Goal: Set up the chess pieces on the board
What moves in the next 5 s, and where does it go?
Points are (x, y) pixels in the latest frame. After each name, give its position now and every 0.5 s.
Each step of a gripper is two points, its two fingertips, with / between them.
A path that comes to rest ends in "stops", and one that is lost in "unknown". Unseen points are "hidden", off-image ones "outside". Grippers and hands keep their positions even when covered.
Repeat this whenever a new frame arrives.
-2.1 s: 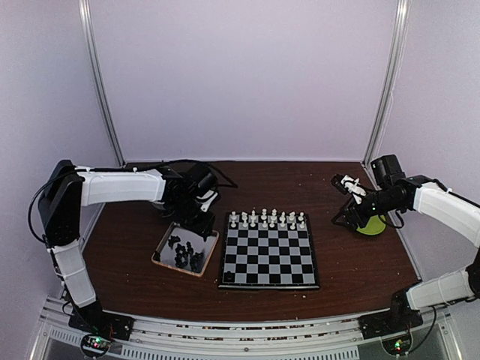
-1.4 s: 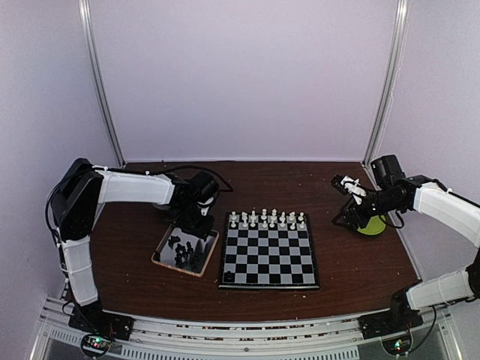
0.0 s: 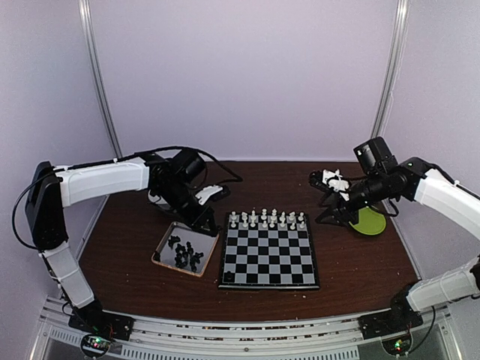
black chess bishop: (217, 231) (241, 226) hidden hidden hidden (237, 220) (261, 216) (270, 213) (273, 215) (269, 226) (254, 263)
left gripper: (215, 234)/(218, 230) (238, 227)/(242, 224) (238, 232)/(242, 229) (238, 232)/(242, 229) (233, 229)/(236, 226) (234, 222)/(237, 218) (259, 218)/(260, 214) (267, 214)/(269, 211) (270, 217)/(272, 213) (267, 228)/(270, 225) (252, 265)/(256, 262)
right gripper: (315, 220)/(321, 223) (264, 225)/(270, 229) (242, 234)/(247, 240) (240, 235)/(245, 241) (252, 231)/(257, 236) (272, 223)/(275, 228) (267, 222)/(270, 227) (267, 221)/(270, 227) (271, 223)/(274, 228) (290, 225)/(294, 229) (320, 225)/(324, 229)

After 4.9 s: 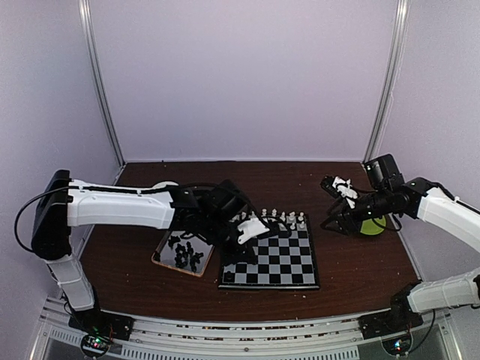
black chess bishop: (254, 262) (252, 274) stops
black chess pawn: (171, 244) (171, 244) (171, 244) (171, 244) (171, 244) (171, 244) (171, 244) (171, 244) (171, 244) (170, 241) (187, 238)
left gripper: (252, 263)/(257, 260) (250, 274)/(255, 271) (250, 276)/(255, 273) (250, 278)/(255, 275) (245, 273)/(254, 268) (210, 223)/(220, 215) (160, 230)/(168, 226) (165, 240)/(173, 237) (168, 245)/(174, 242) (168, 242)/(172, 239) (185, 239)/(189, 237)
right gripper: (320, 225)/(325, 229) (318, 227)/(323, 231) (317, 227)/(322, 231) (317, 228)/(322, 232) (318, 230)/(323, 233) (318, 230)/(323, 234) (319, 232)/(323, 236) (319, 234)/(323, 237) stops

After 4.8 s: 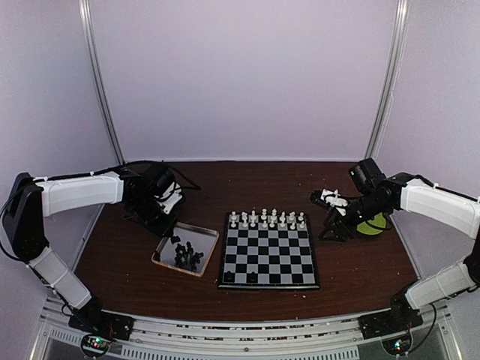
black chess pawn: (168, 235) (226, 246) (232, 259) (230, 265) stops
left gripper: (166, 236)/(170, 233) (224, 247)/(228, 244) (230, 260)/(235, 258) (228, 266)/(233, 263) (228, 267)/(233, 265) (224, 260)/(231, 255) (203, 244)/(212, 240) (185, 242)/(195, 238) (191, 251)/(200, 248) (194, 256)/(202, 253) (195, 258)/(201, 255)

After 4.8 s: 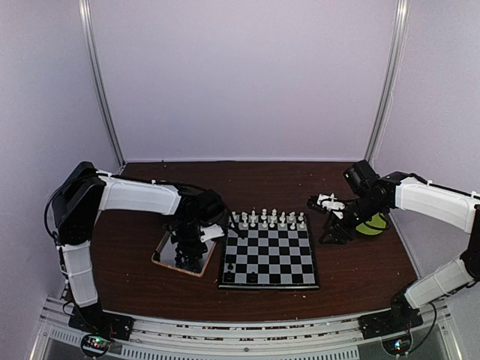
black chess pawn: (199, 256) (199, 256) (206, 245) (239, 228) (263, 223) (268, 226) (267, 228) (268, 228) (268, 228) (279, 243) (296, 265)
left gripper: (194, 258)/(201, 255) (195, 258)/(201, 255) (203, 248)/(208, 244) (236, 231)/(240, 227) (260, 225)/(263, 221) (265, 228)/(268, 224) (264, 229)/(267, 226) (265, 229)/(268, 226) (263, 231)/(268, 224) (239, 224)/(244, 216) (228, 216)/(234, 209)
right gripper: (318, 241)/(323, 244) (318, 241)/(323, 244) (315, 229)/(320, 233) (304, 214)/(309, 217) (289, 216)/(294, 219) (274, 228)/(279, 232) (267, 227)/(271, 231) (266, 227)/(269, 230) (266, 227)/(269, 230) (278, 241)/(281, 244) (294, 263)/(299, 266)

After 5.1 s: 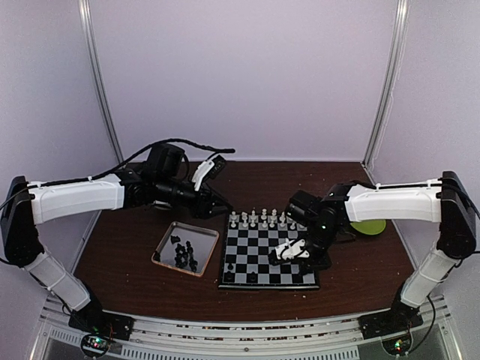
black chess pawn: (157, 255) (157, 255) (157, 255) (157, 255) (157, 255) (157, 255) (157, 255) (157, 255) (158, 255) (162, 243) (184, 216)
left gripper: (227, 214)/(233, 208) (227, 215)/(234, 209) (227, 216)/(234, 210) (222, 219)/(229, 213) (187, 234)/(196, 230) (156, 247)/(165, 244) (154, 251)/(163, 249) (154, 254)/(162, 253) (156, 256)/(162, 254) (160, 244)/(164, 241) (182, 218)/(187, 215)
right gripper: (299, 270)/(304, 272) (303, 267)/(308, 269) (304, 266)/(310, 268) (306, 260)/(312, 263) (306, 251)/(313, 254) stops

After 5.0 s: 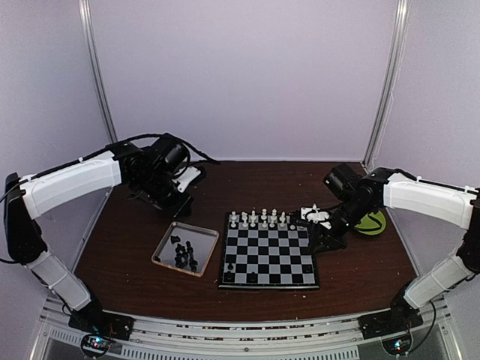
black chess pawn: (181, 214) (228, 244) (239, 260) (240, 264) stops
left gripper: (179, 216)/(184, 213) (225, 246)/(230, 243) (236, 260)/(242, 258) (238, 265)/(243, 262) (239, 268)/(244, 265) (237, 266)/(245, 262) (214, 247)/(225, 243) (171, 227)/(181, 224) (169, 237)/(178, 234) (171, 241)/(179, 238) (172, 244)/(179, 241)

